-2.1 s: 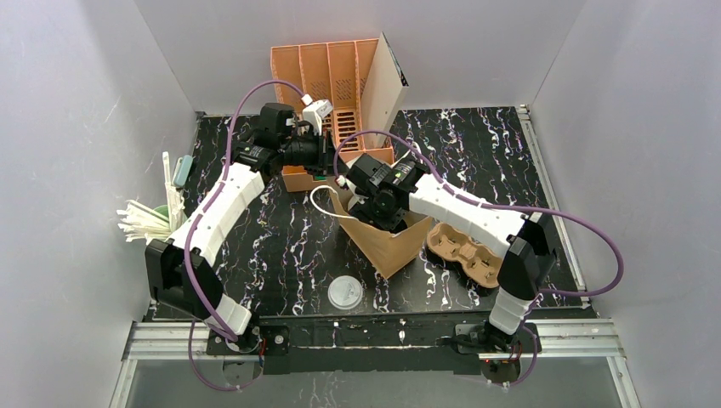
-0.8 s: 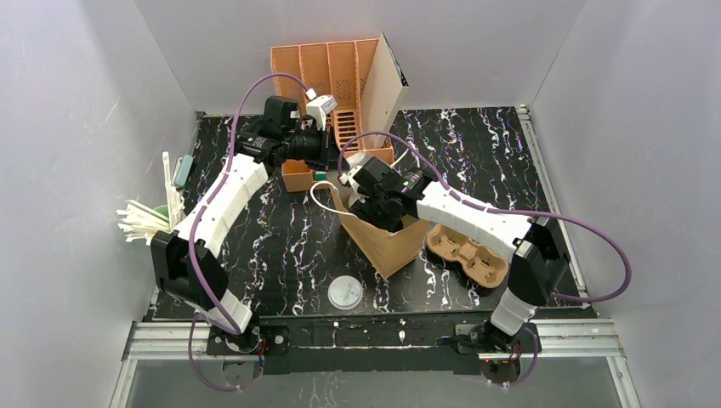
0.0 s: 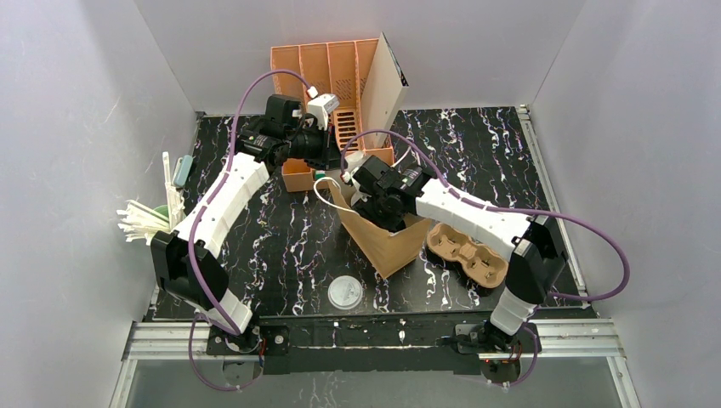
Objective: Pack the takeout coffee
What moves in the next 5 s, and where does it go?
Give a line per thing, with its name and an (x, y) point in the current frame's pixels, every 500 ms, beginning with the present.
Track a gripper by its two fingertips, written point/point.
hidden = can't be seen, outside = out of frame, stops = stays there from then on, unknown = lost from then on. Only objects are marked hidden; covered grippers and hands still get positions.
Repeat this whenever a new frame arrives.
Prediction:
brown paper bag: (381, 222) (381, 221) (381, 219) (380, 217) (380, 216) (380, 214) (380, 213) (380, 211) stops
white cup with black lid: hidden hidden hidden (389, 220) (389, 219) (390, 216) (390, 214) (391, 212) (392, 210) stops
left gripper: (341, 167)/(341, 162) (342, 167)/(342, 162) (343, 167)/(343, 162) (345, 167)/(345, 162) (347, 165)/(347, 160) (349, 161)/(349, 156) (351, 158)/(351, 152) (354, 154)/(353, 147) (356, 151)/(355, 143) (358, 147)/(357, 139) (360, 144)/(359, 135)
right gripper: (375, 227)/(398, 232) (375, 224)/(399, 230) (375, 221)/(400, 227) (374, 218)/(400, 227) (374, 215)/(400, 225) (375, 212)/(401, 223) (376, 210)/(402, 221) (376, 207)/(403, 218) (377, 204)/(404, 216) stops

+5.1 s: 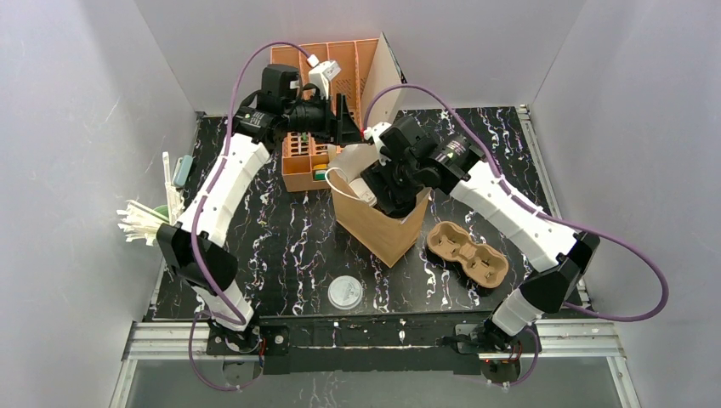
brown paper bag: (380, 206) (380, 204) (380, 204) (374, 200) (342, 190) (302, 186) (294, 188) stops
white cup with black lid: (393, 205) (392, 196) (401, 167) (429, 163) (428, 182) (406, 213) (402, 228) stops
cup with white lid: (362, 194) (362, 194) (364, 194) (360, 192) (326, 184) (288, 181) (282, 184) (282, 184) (282, 184) (282, 184) hidden
left gripper: (360, 143)/(359, 134) (358, 139)/(354, 123) (348, 155)/(347, 146) (338, 155)/(338, 148) (305, 153)/(305, 147) (278, 143)/(278, 129) (331, 129)/(328, 106) (379, 121)/(370, 97) (381, 130)/(375, 109) (381, 149)/(383, 135) (386, 180)/(396, 171)
right gripper: (379, 198)/(406, 211) (379, 186)/(406, 201) (396, 153)/(412, 183) (429, 148)/(439, 183) (424, 169)/(436, 198) (396, 202)/(415, 220) (389, 218)/(413, 230) stops

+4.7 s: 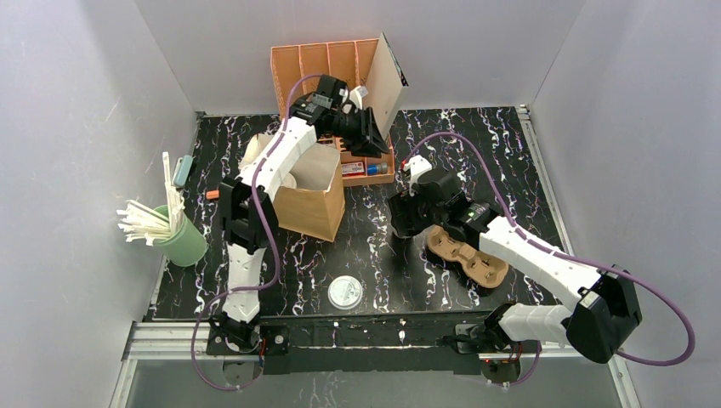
left gripper: (381, 157)/(386, 145) (389, 192)/(401, 185) (381, 210)/(397, 204) (382, 213)/(398, 205) (384, 213)/(401, 204) (391, 198)/(407, 188) (387, 154)/(389, 136) (348, 106)/(335, 79) (311, 94)/(296, 62) (303, 99)/(289, 65) (303, 102)/(289, 68)

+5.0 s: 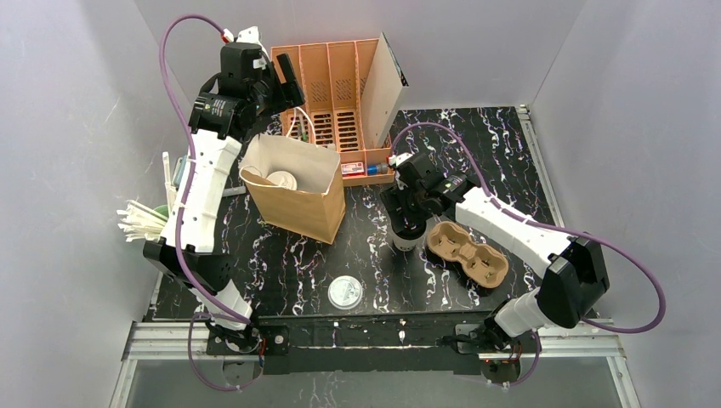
brown paper bag: (294, 188) (294, 188) (294, 188) (294, 188) (298, 188) (329, 188) (352, 189) (362, 189) (371, 192) (384, 197) (393, 200)
white cup with black lid: (408, 233) (408, 233) (408, 232) (403, 199) (388, 163) (371, 151) (367, 176) (371, 209) (375, 214) hidden hidden
cup with white lid: (282, 184) (282, 184) (282, 184) (282, 184) (285, 184) (313, 182) (338, 177) (351, 170) (361, 178) (372, 184) (380, 185)
left gripper: (303, 103)/(290, 69) (300, 103)/(286, 69) (296, 103)/(284, 69) (261, 125)/(250, 96) (249, 153)/(246, 137) (283, 160)/(284, 152) (314, 158)/(315, 152) (331, 159)/(332, 153) (339, 165)/(340, 159) (347, 172)/(347, 166) (357, 169)/(357, 164)
right gripper: (389, 211)/(419, 222) (390, 211)/(420, 223) (391, 212)/(420, 224) (390, 183)/(415, 199) (387, 143)/(403, 173) (380, 128)/(392, 166) (370, 159)/(385, 190) (362, 202)/(381, 222) (365, 210)/(385, 230) (375, 220)/(394, 237) (386, 220)/(406, 238)

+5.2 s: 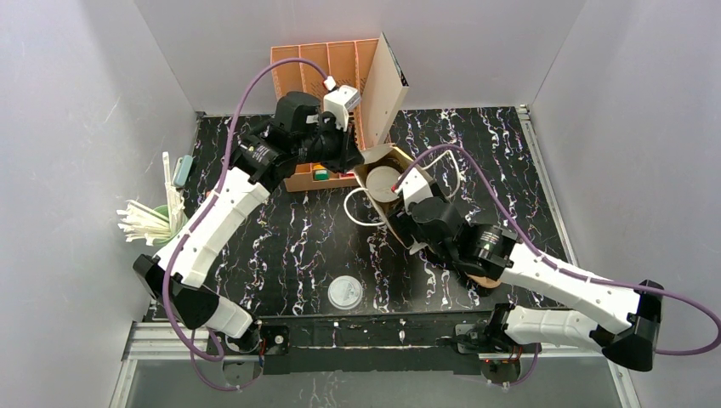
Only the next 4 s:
brown paper bag: (398, 201) (405, 204) (398, 213) (397, 221) (401, 224) (398, 221) (392, 214) stops
cup with white lid: (383, 184) (389, 190) (381, 205) (379, 217) (383, 219) (380, 215) (375, 207) stops
cardboard cup carrier: (466, 254) (466, 255) (473, 260) (481, 264) (487, 265) stops
left gripper: (362, 166)/(363, 160) (367, 171)/(368, 166) (367, 180)/(369, 174) stops

